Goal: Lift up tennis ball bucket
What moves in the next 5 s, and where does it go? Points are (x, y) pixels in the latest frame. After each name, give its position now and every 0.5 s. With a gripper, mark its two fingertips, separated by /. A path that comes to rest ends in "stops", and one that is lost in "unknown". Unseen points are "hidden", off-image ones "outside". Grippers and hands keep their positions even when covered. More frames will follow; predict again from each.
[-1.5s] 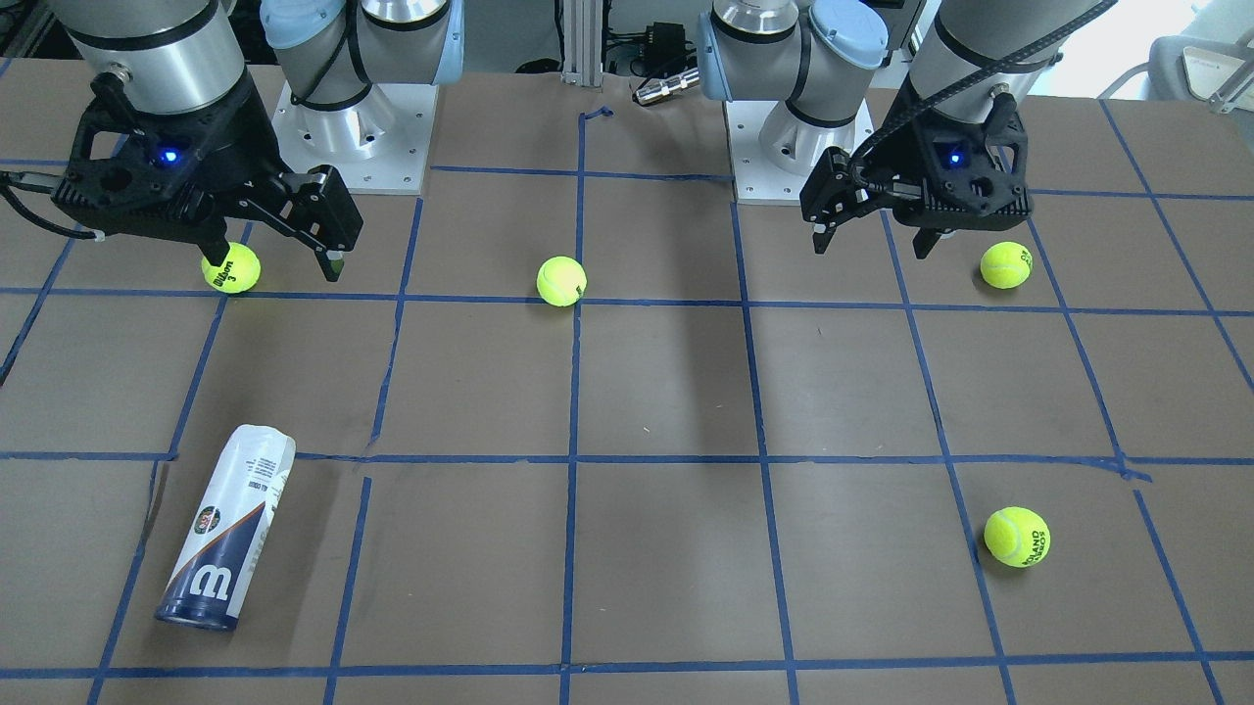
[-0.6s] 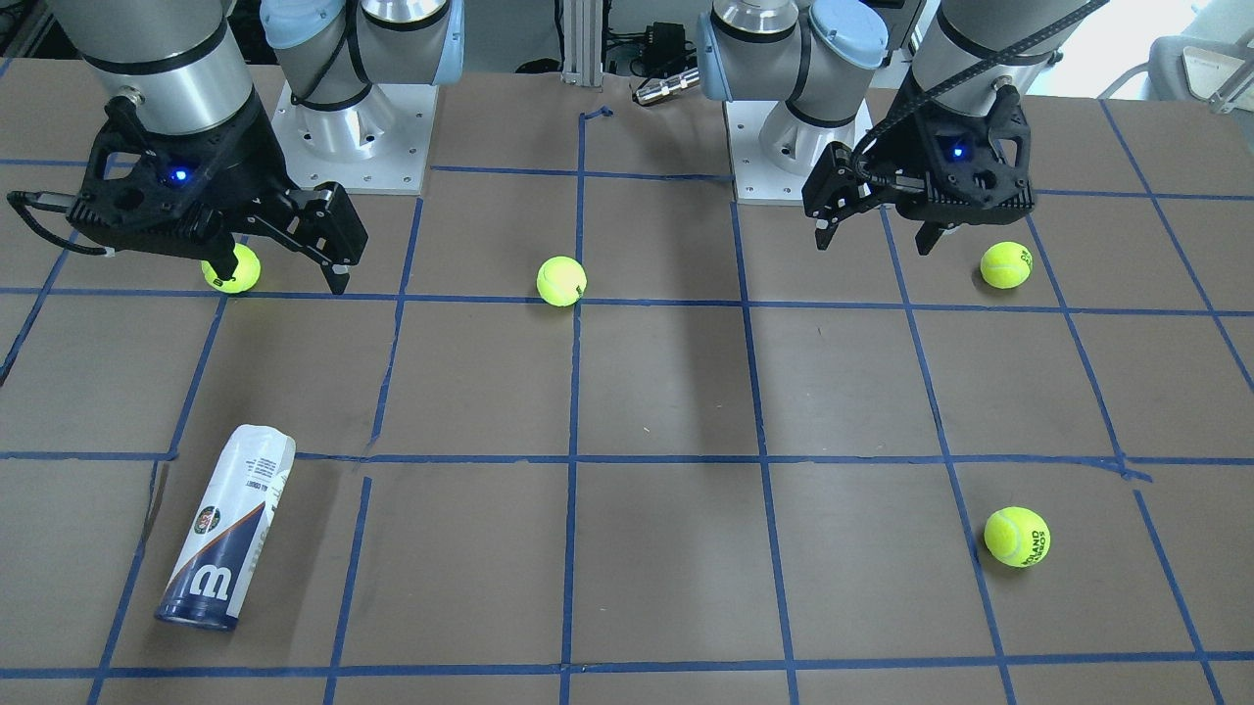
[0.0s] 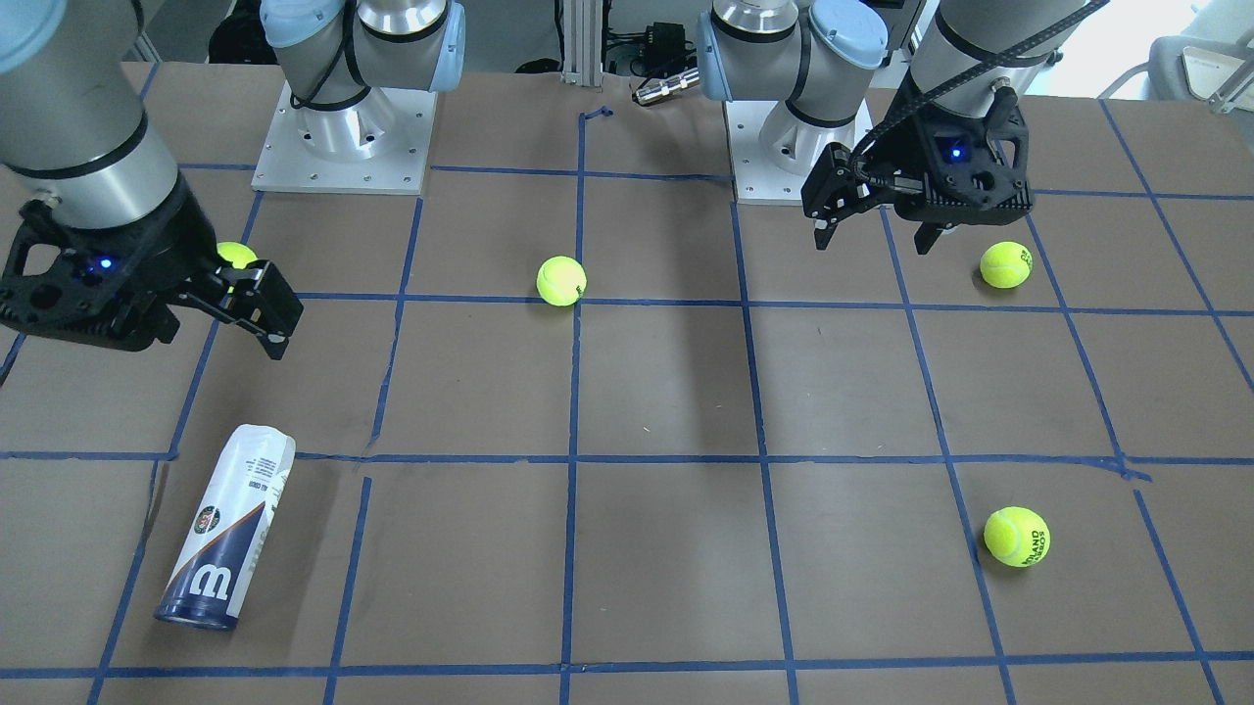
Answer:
white and blue tennis ball can: (227, 527) (227, 527) (227, 527) (227, 527) (227, 527) (225, 528) (233, 527) (304, 518) (376, 508) (447, 497) (519, 466)
robot's left gripper: (913, 249)/(821, 246) (915, 249)/(824, 246) (916, 250)/(824, 247) (915, 251)/(824, 247) (916, 253)/(824, 250) (916, 254)/(824, 251) (915, 258)/(824, 255) (915, 261)/(824, 258) (915, 263)/(823, 260) (937, 270)/(846, 269) (987, 277)/(898, 282)
robot's right gripper: (278, 348)/(178, 332) (224, 433)/(129, 421) (265, 508)/(182, 503) (266, 524)/(188, 520) (275, 530)/(199, 525) (267, 529)/(212, 526) (250, 530)/(216, 530) (294, 520)/(261, 524) (379, 494)/(347, 507) (451, 471)/(421, 492) (531, 453)/(509, 478)

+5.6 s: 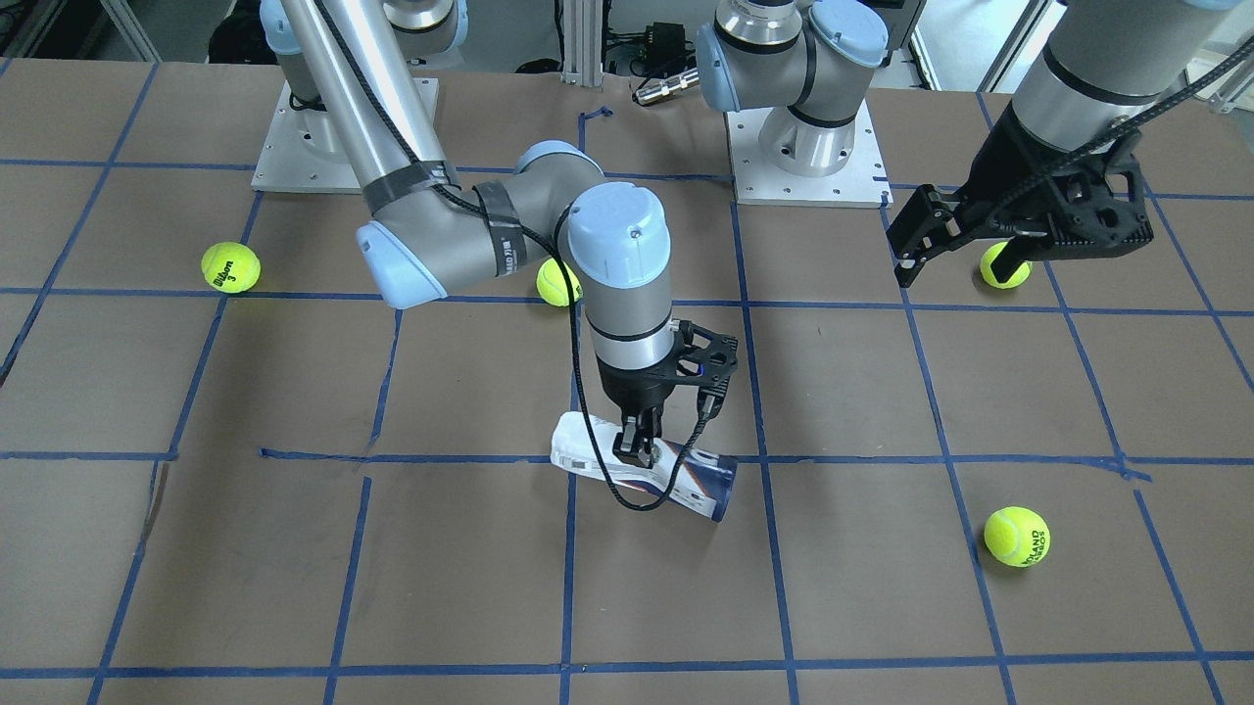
robot's left gripper: (990, 278)/(902, 283) (993, 278)/(905, 284) (992, 280)/(904, 285) (965, 312)/(882, 314) (895, 382)/(820, 364) (829, 455)/(766, 425) (777, 484)/(727, 455) (757, 484)/(711, 461) (746, 481)/(701, 459) (742, 479)/(700, 460) (736, 478)/(694, 459)
robot's right gripper: (653, 433)/(644, 462) (677, 429)/(674, 462) (679, 401)/(675, 451) (602, 381)/(576, 451) (421, 365)/(354, 438) (330, 282)/(230, 338) (293, 221)/(175, 237) (291, 223)/(176, 232) (293, 224)/(177, 233) (288, 222)/(173, 228) (282, 218)/(167, 215)

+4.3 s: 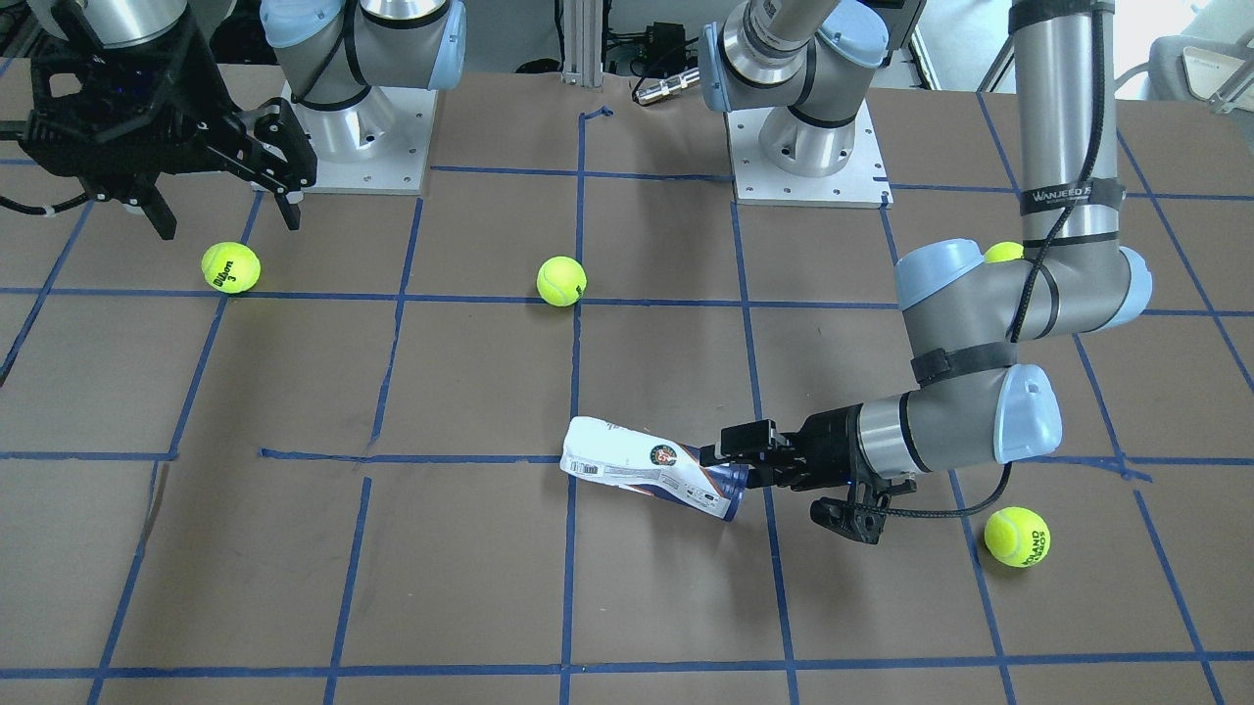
white and blue tennis ball can: (654, 466) (652, 466) (649, 466) (647, 466) (656, 473) (665, 480) (692, 496) (726, 517) (752, 534) (740, 533) (728, 532)
robot's left gripper: (743, 479)/(700, 459) (740, 479)/(698, 460) (730, 477)/(688, 458) (715, 476)/(690, 467) (703, 475)/(703, 475) (693, 482)/(693, 482) (710, 483)/(710, 483) (726, 495)/(726, 495) (736, 518)/(736, 518) (716, 523)/(716, 523) (732, 526)/(686, 527)

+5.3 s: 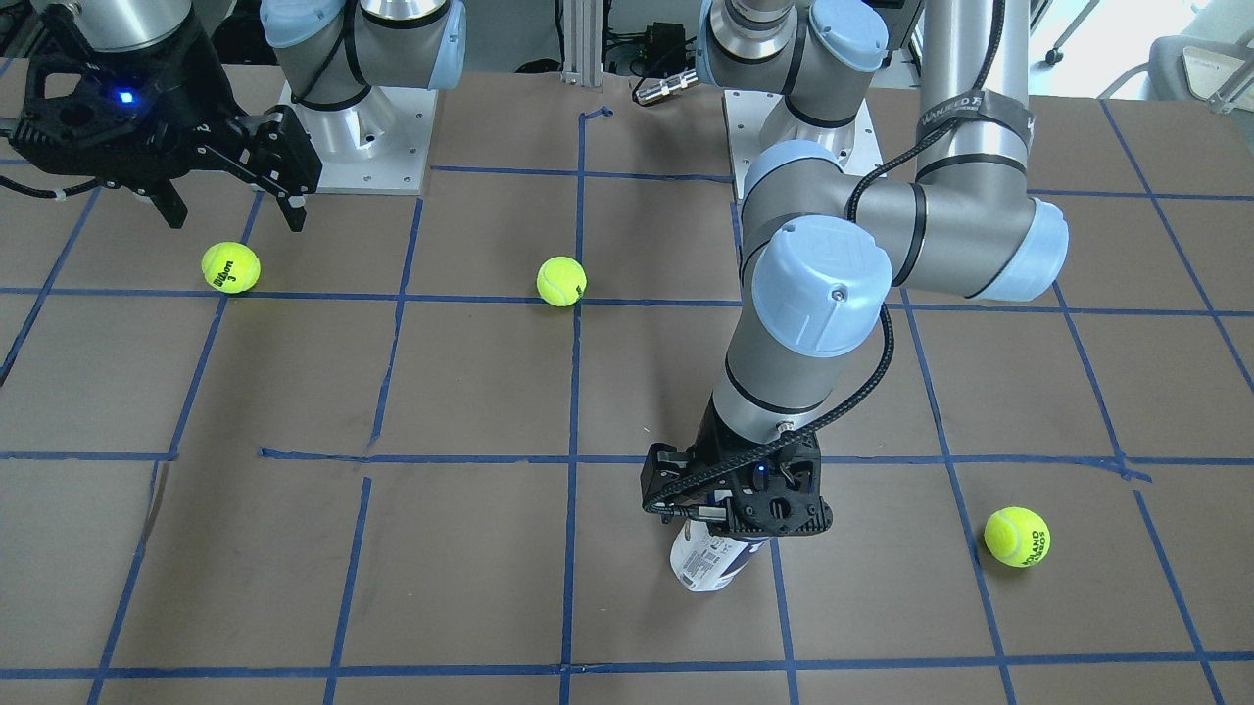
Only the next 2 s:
robot's left gripper: (746, 516)/(668, 518) (747, 485)/(656, 485) (779, 394)/(679, 393) (875, 344)/(777, 343) (899, 312)/(806, 308)

